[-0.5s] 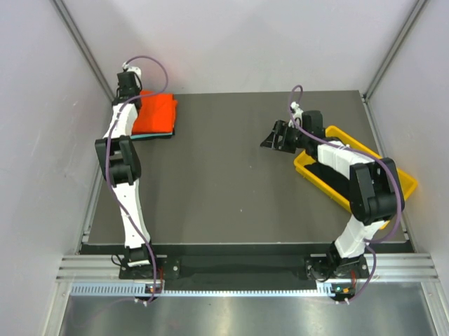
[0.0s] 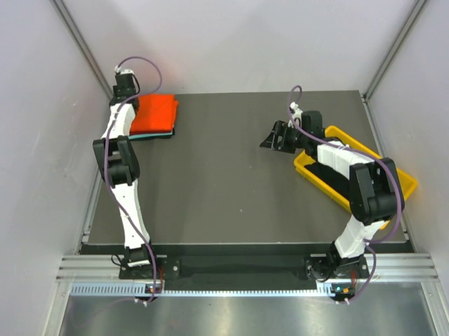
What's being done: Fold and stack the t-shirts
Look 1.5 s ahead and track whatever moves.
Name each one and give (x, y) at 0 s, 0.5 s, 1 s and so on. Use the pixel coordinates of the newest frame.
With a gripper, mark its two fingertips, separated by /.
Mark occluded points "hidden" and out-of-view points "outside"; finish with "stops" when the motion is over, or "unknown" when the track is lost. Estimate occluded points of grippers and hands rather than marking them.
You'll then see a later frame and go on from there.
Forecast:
robot's left gripper: (120, 109)/(128, 108) (126, 123)/(133, 121) (127, 113)/(134, 111) (188, 147)/(204, 150)
robot's right gripper: (260, 146)/(272, 148) (260, 146)/(272, 148) (266, 148)/(279, 150) (279, 158)/(299, 158)

